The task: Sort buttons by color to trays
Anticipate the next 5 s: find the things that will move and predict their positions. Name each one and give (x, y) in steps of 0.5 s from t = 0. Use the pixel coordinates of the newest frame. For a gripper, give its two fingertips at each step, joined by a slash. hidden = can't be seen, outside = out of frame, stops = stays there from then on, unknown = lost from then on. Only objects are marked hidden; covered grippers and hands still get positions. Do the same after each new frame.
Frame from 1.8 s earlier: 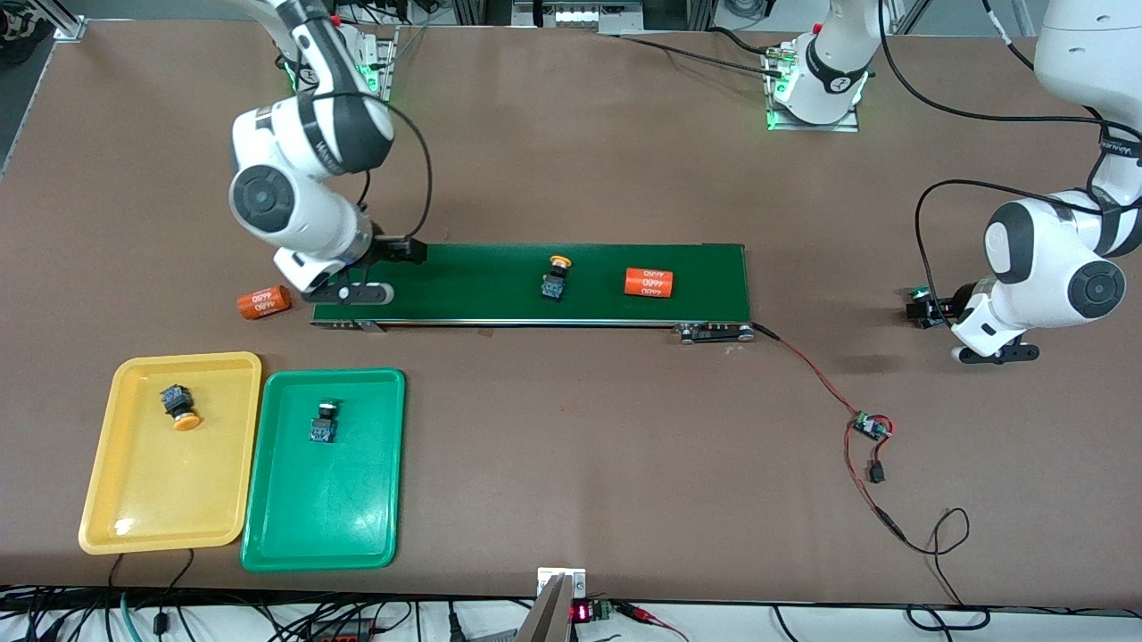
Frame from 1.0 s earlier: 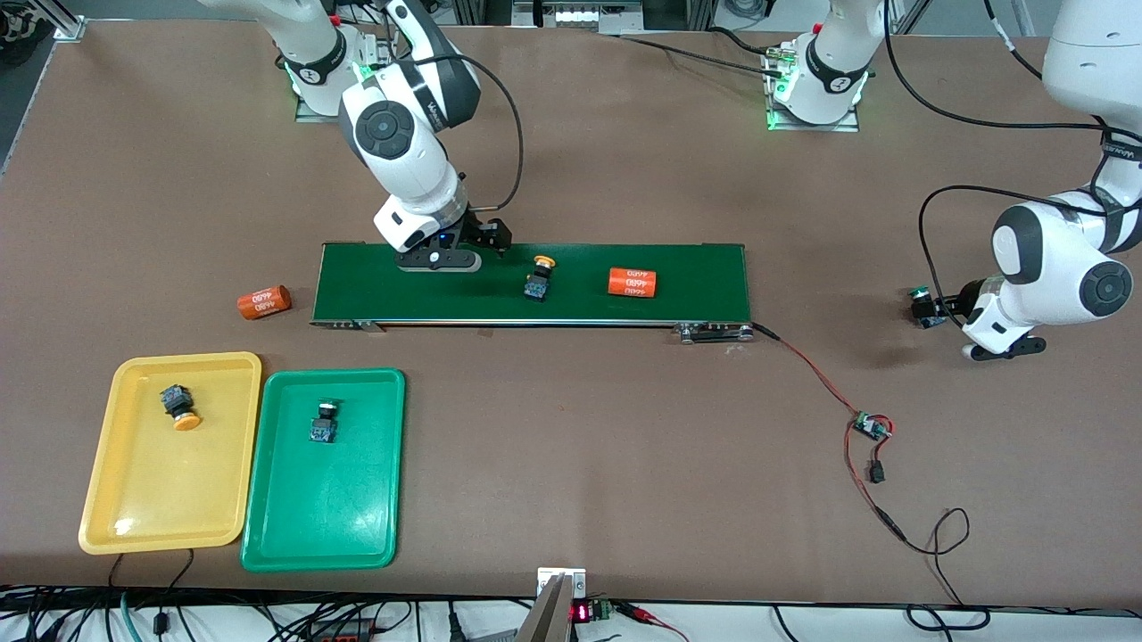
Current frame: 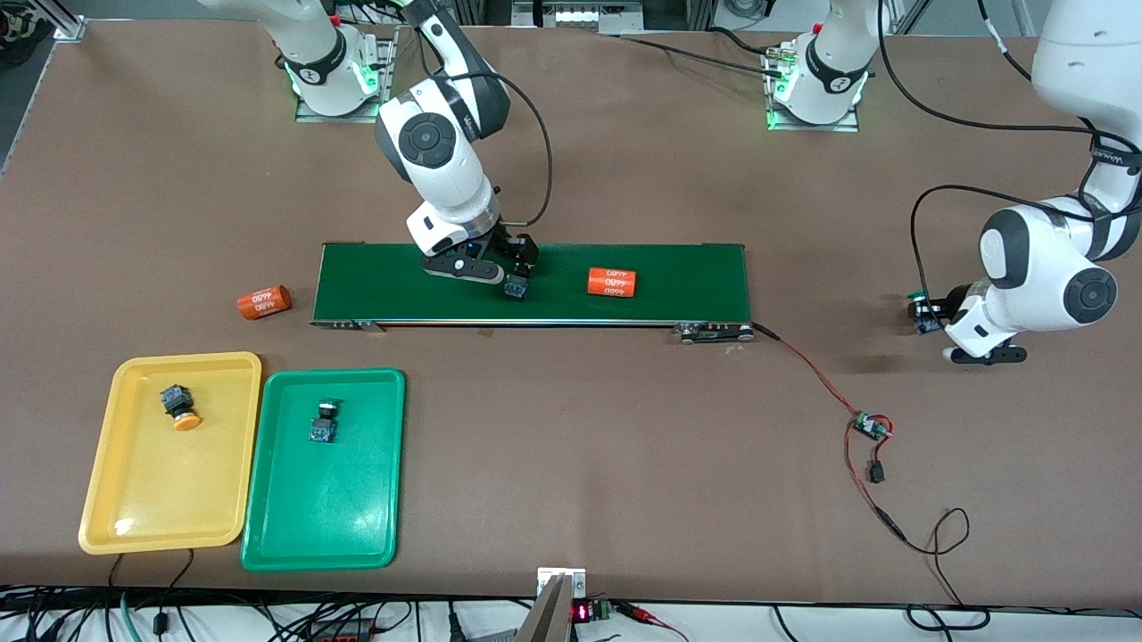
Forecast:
yellow push button: (517, 278) (507, 279) (497, 280) hidden hidden hidden hidden (227, 405) hidden hidden (228, 405)
green push button: (923, 312) hidden hidden hidden hidden (690, 285) (680, 284) (667, 284) (656, 284) (646, 284) (635, 284)
orange cylinder: (610, 282) (600, 282) (590, 282) (578, 282) (568, 282) (557, 282) (546, 282) (533, 282) (523, 282) (512, 282) (501, 282)
robot's left gripper: (910, 313)/(930, 313) (838, 303)/(858, 311) (724, 258)/(744, 266) (690, 262)/(710, 268) (684, 272)/(703, 278) (694, 301)/(738, 312) (817, 343)/(872, 343) (944, 313)/(1006, 304) (980, 289)/(1048, 285) (997, 268)/(1067, 264) (1030, 269)/(1102, 263)
robot's right gripper: (476, 262)/(523, 269) (481, 272)/(524, 280) (484, 287)/(504, 291) (421, 323)/(443, 323) (304, 365)/(327, 359) (237, 390)/(258, 381) (203, 407)/(224, 397) (194, 413)/(226, 398) (200, 415)/(237, 399) (255, 382)/(303, 368) (320, 311)/(372, 304)

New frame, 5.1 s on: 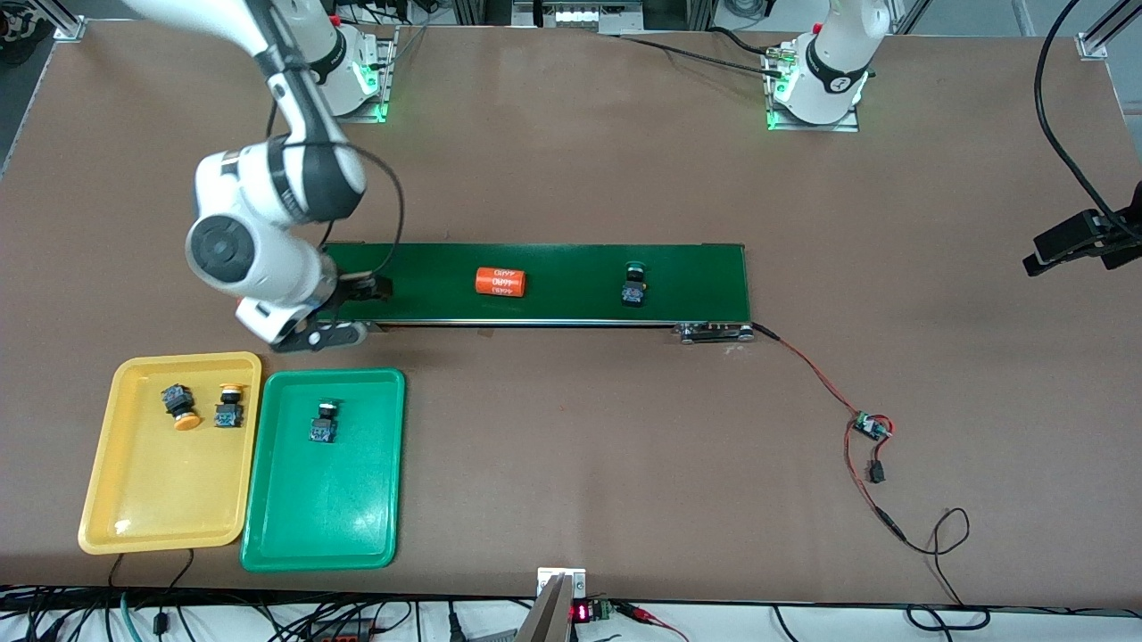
green push button: (633, 284) (623, 284) (610, 284) (599, 284) (589, 284) (579, 284) (569, 284) (560, 287) hidden hidden (371, 385)
orange cylinder: (500, 282) (489, 282) (478, 282) (467, 282) (455, 282) (446, 282) (435, 282) (423, 282) (412, 282) (402, 282) (393, 282)
robot's left gripper: (1028, 269)/(1100, 263) (1019, 254)/(1092, 252) (1014, 250)/(1087, 250) (1000, 249)/(1073, 251) (1003, 249)/(1077, 251) (1004, 252)/(1078, 254) (1004, 252)/(1077, 253) (1001, 250)/(1074, 249) stops
robot's right gripper: (330, 303)/(381, 297) (459, 264)/(509, 266) (502, 260)/(549, 264) (513, 259)/(561, 264) (533, 265)/(581, 268) (538, 273)/(586, 276) (544, 283)/(589, 287) (549, 295)/(571, 297) (493, 321)/(516, 320) (400, 362)/(424, 360) (361, 377)/(384, 376)

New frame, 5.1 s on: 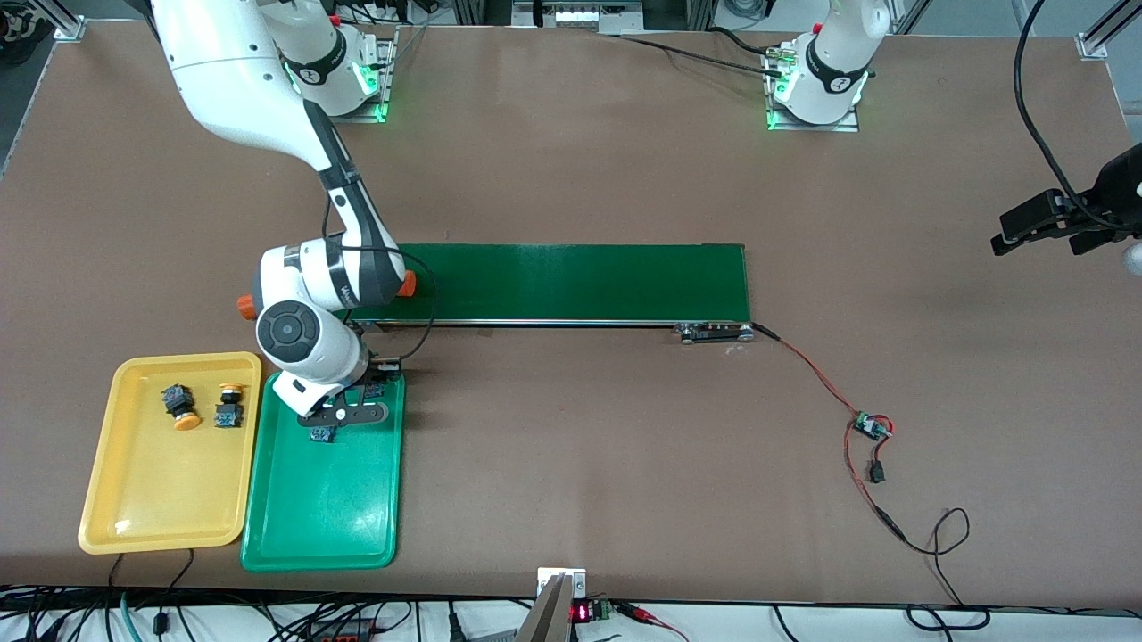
green push button: (371, 385) (365, 391) (359, 397) stops
orange cylinder: (391, 282) (381, 282) (371, 282) (360, 282) hidden (337, 282) (325, 282) (306, 277) (287, 273) (296, 263) (303, 255)
robot's right gripper: (359, 382)/(382, 380) (340, 397)/(362, 395) (342, 404)/(364, 402) (332, 406)/(369, 402) (322, 407)/(372, 403) (279, 363)/(338, 356) (211, 288)/(276, 281) (167, 243)/(232, 238) (80, 242)/(144, 237) (109, 244)/(173, 241) (121, 245)/(186, 242)

